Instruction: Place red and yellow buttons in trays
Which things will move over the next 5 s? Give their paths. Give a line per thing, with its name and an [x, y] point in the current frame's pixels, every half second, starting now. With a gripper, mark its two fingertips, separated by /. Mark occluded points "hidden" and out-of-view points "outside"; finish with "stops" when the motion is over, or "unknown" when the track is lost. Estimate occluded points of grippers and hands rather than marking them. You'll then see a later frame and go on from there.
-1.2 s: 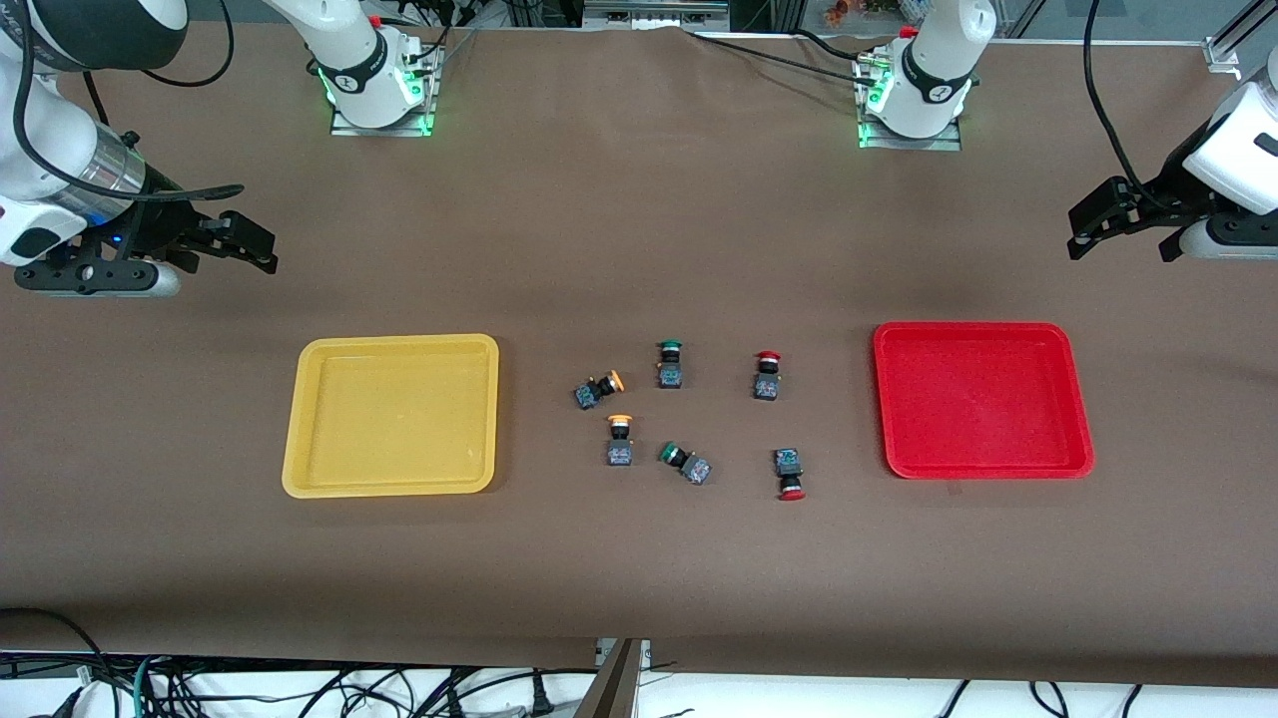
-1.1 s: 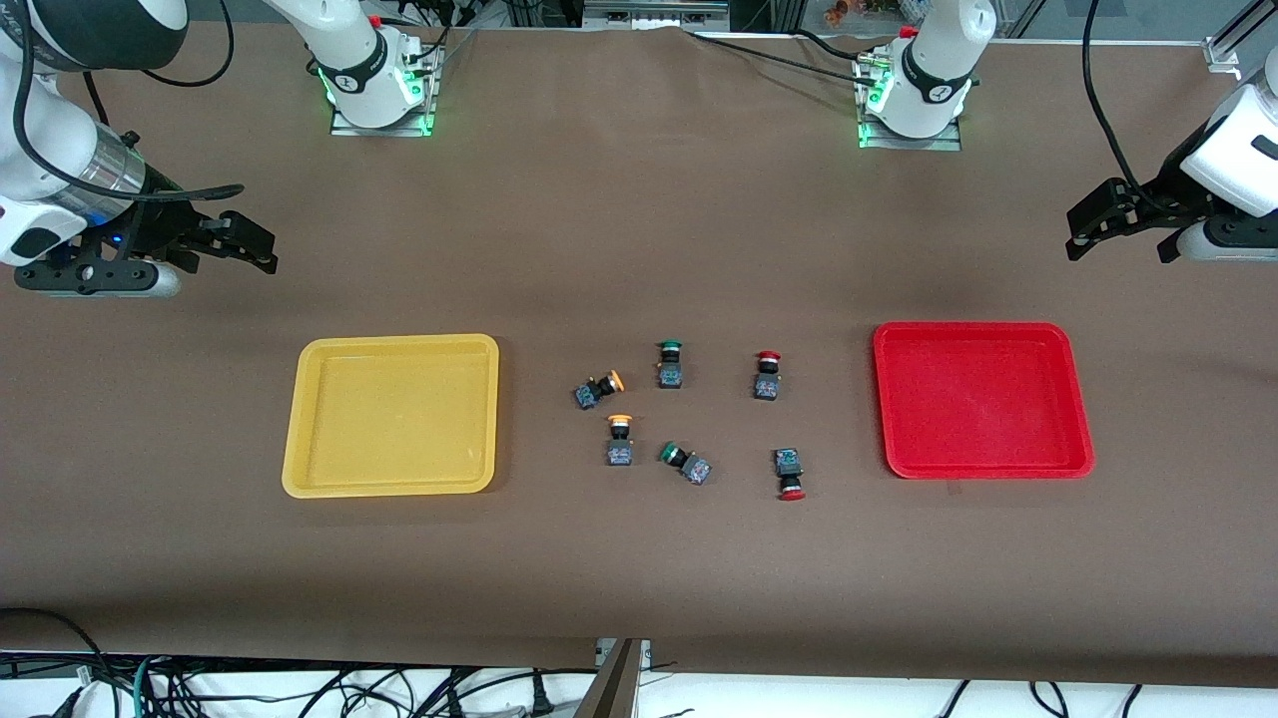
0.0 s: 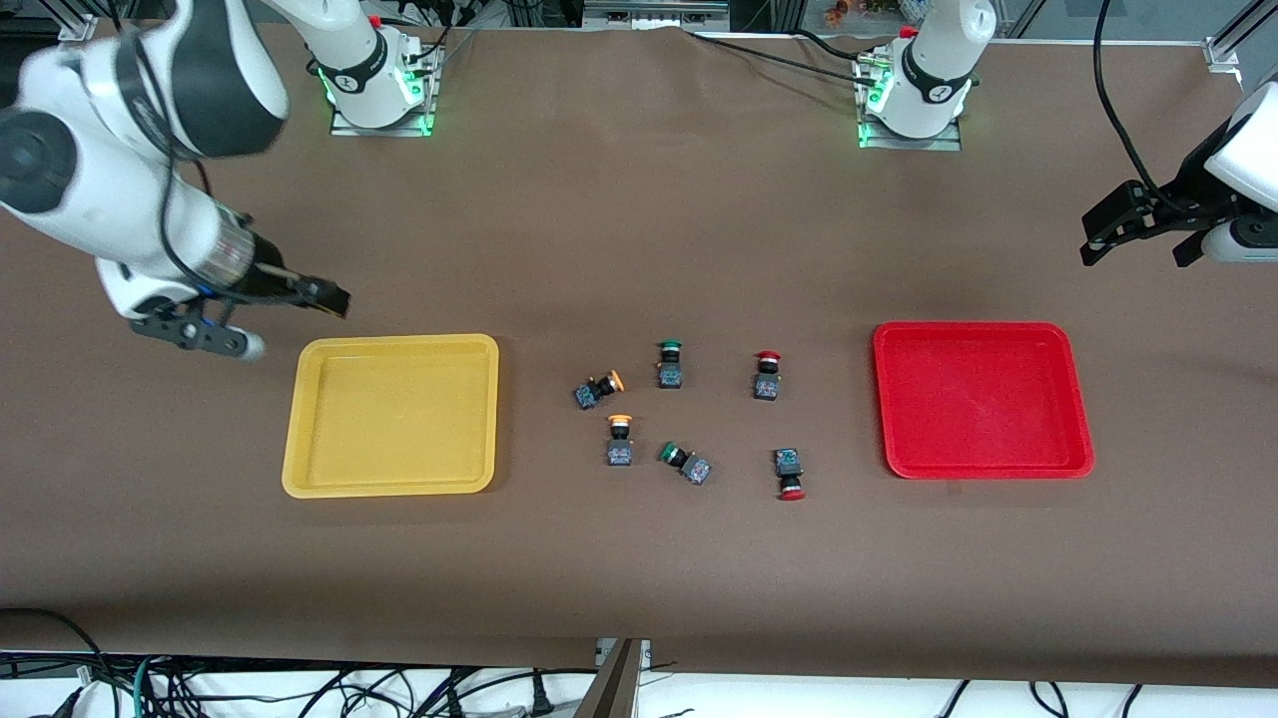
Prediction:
yellow push button: [599, 389] [599, 389] [599, 389] [599, 389] [577, 389] [500, 391] [404, 396] stops
yellow push button: [619, 439] [619, 439] [619, 439] [619, 439] [619, 439] [619, 439] [619, 439] [619, 439] [619, 439] [619, 439] [583, 441]
robot's left gripper: [1086, 258]/[1172, 258] [1065, 273]/[1148, 274] [903, 336]/[971, 346] [788, 380]/[846, 387] [768, 380]/[823, 386] [741, 376]/[793, 380] [748, 380]/[780, 382] [778, 383]/[802, 385] [889, 377]/[915, 386] [918, 367]/[961, 389] [832, 403]/[890, 424]
robot's right gripper: [276, 294]/[339, 310] [423, 359]/[462, 394] [533, 371]/[563, 409] [570, 382]/[597, 420] [582, 385]/[601, 409] [481, 401]/[499, 415] [384, 400]/[412, 412] [437, 407]/[488, 424] [559, 430]/[611, 435] [603, 432]/[650, 437] [596, 438]/[617, 441]

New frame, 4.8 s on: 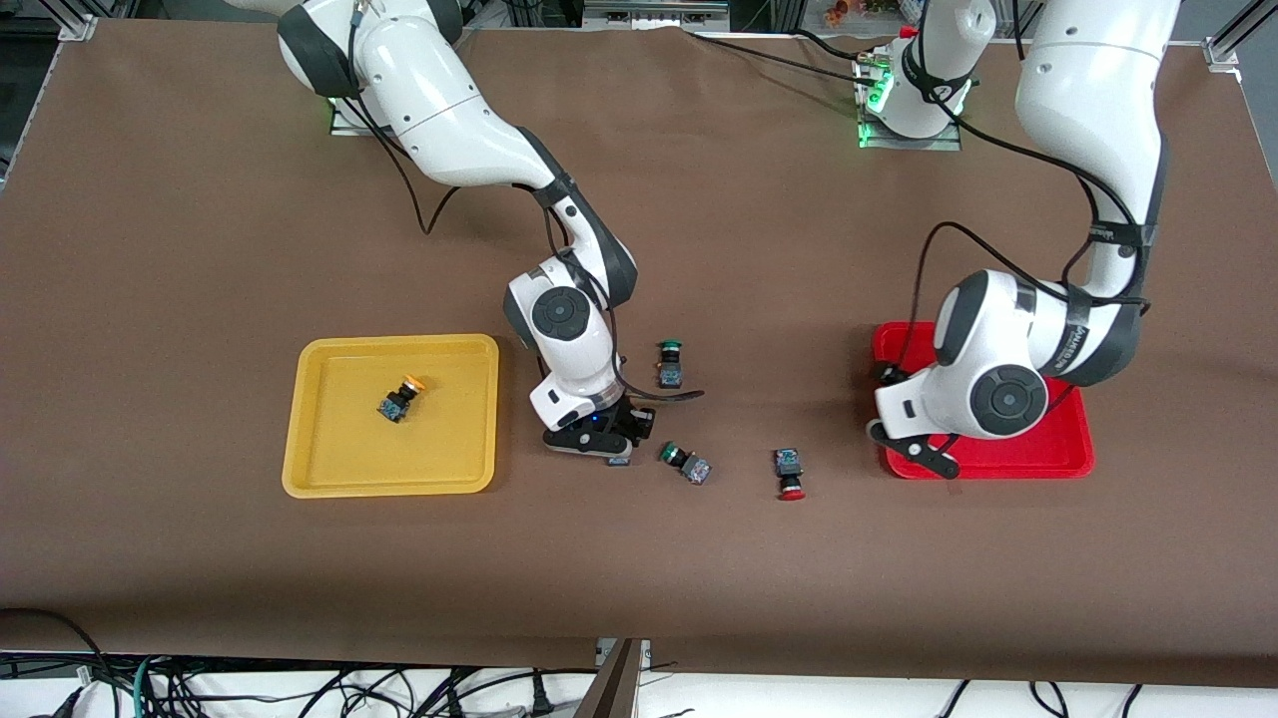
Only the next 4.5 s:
yellow push button: [619, 439] [539, 441] [448, 417] [452, 404] stops
red push button: [789, 473] [789, 473] [789, 473] hidden hidden hidden [982, 405] stops
robot's left gripper: [884, 379]/[936, 406] [794, 450]/[852, 467] [770, 477]/[823, 489] [771, 467]/[812, 477] [804, 446]/[827, 453] [958, 403]/[980, 416] [981, 392]/[1017, 419] [1025, 337]/[1093, 371] [1087, 261]/[1174, 293] [1130, 259]/[1222, 268]
robot's right gripper: [608, 438]/[637, 442] [531, 445]/[553, 448] [446, 404]/[463, 408] [435, 389]/[471, 397] [377, 362]/[434, 378] [263, 274]/[329, 281] [215, 252]/[282, 257] [200, 254]/[271, 259] [170, 244]/[246, 249] [171, 256]/[248, 261]

